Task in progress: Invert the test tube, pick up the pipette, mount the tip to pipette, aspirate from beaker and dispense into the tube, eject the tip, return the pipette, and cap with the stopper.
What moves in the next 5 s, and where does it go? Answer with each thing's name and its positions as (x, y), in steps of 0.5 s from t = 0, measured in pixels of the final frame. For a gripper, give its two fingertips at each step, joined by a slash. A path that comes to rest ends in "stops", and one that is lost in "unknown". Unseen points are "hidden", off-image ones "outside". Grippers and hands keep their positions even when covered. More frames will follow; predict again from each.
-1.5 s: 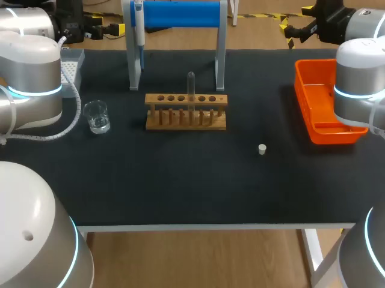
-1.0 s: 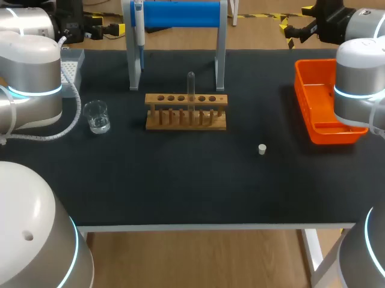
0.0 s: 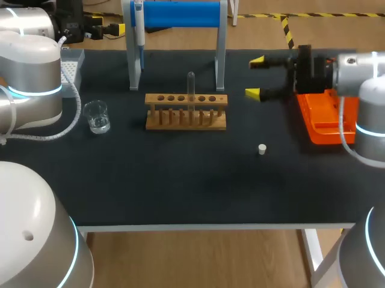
robot's left gripper: (104, 20)/(123, 26) (104, 20)/(123, 26) (131, 43)/(148, 54) (145, 84)/(163, 99) stops
robot's right gripper: (245, 90)/(248, 65) (234, 96)/(235, 71) (234, 96)/(235, 71) (234, 96)/(235, 71) (233, 97)/(234, 72) (212, 90)/(211, 68) (194, 90)/(190, 69) (185, 94)/(180, 75) (182, 89)/(180, 78) (182, 85)/(181, 80) (183, 80)/(182, 76)

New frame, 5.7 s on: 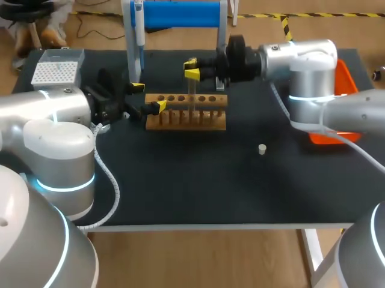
clear glass test tube: (192, 86) (192, 81) (200, 75) (202, 76) (204, 76) (207, 77) (209, 77) (213, 81) stops
robot's right gripper: (183, 73)/(182, 68) (183, 67)/(182, 62) (191, 59)/(190, 54) (192, 59)/(192, 54) (190, 45)/(190, 43) (196, 44)/(196, 46) (198, 44)/(198, 50) (200, 51)/(199, 56) (199, 55)/(199, 60) stops

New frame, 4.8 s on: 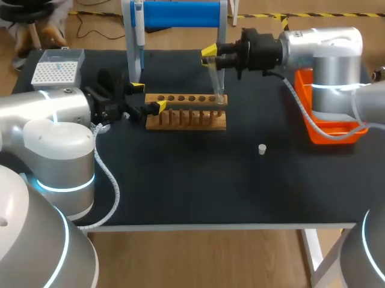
robot's left gripper: (145, 87)/(164, 102) (145, 87)/(164, 102) (158, 70)/(175, 91) (165, 67)/(174, 98) (173, 67)/(179, 102) (173, 73)/(179, 103) (199, 80)/(198, 107) (217, 86)/(214, 112) (220, 75)/(217, 102) (224, 83)/(222, 96) (225, 88)/(224, 94)

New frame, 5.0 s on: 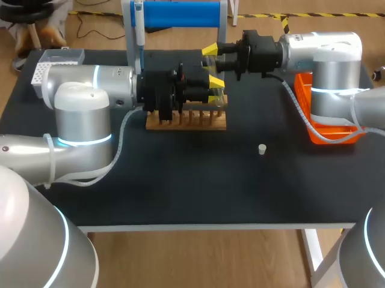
clear glass test tube: (215, 81) (208, 83) (203, 80) (201, 80) (201, 80) (201, 80) (201, 80) (201, 80) (201, 80) (201, 80) (201, 76)
robot's left gripper: (225, 88)/(224, 94) (219, 91)/(218, 97) (213, 89)/(213, 95) stops
robot's right gripper: (200, 54)/(200, 63) (201, 44)/(199, 71) (201, 44)/(199, 71) (208, 43)/(206, 66) (232, 64)/(231, 72) (232, 72)/(234, 71) (232, 101)/(239, 90) (225, 119)/(234, 103) (222, 120)/(230, 103) (216, 119)/(225, 101) (216, 118)/(225, 101)

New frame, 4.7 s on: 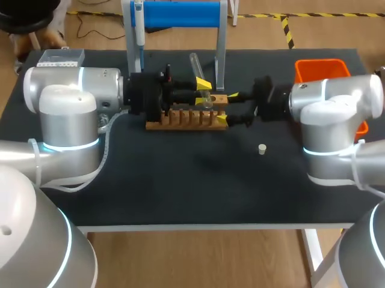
clear glass test tube: (201, 80) (202, 73) (203, 67) (200, 63) (192, 65) (185, 67) (188, 63) (189, 65) (190, 69) (190, 72) (190, 75)
robot's left gripper: (212, 89)/(211, 96) (212, 89)/(211, 95) (209, 65)/(209, 73) (209, 57)/(210, 65) (202, 56)/(204, 63) (191, 47)/(192, 53) (194, 44)/(194, 49) (195, 48)/(195, 53) (194, 52)/(194, 57) (196, 55)/(196, 60) (195, 60)/(195, 64)

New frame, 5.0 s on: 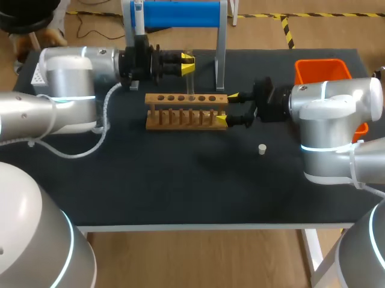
clear glass test tube: (190, 75) (190, 75) (190, 75) (190, 75) (192, 77) (192, 81) (192, 84) (191, 86) (191, 89) (191, 92) (192, 94)
robot's left gripper: (195, 60)/(195, 64) (194, 59)/(194, 63) (195, 60)/(195, 64) (196, 59)/(196, 63) (198, 62)/(198, 66) (197, 66)/(198, 71) (197, 69)/(197, 74) (197, 72)/(198, 76) (197, 75)/(197, 80) (197, 76)/(197, 83) (194, 67)/(196, 87)

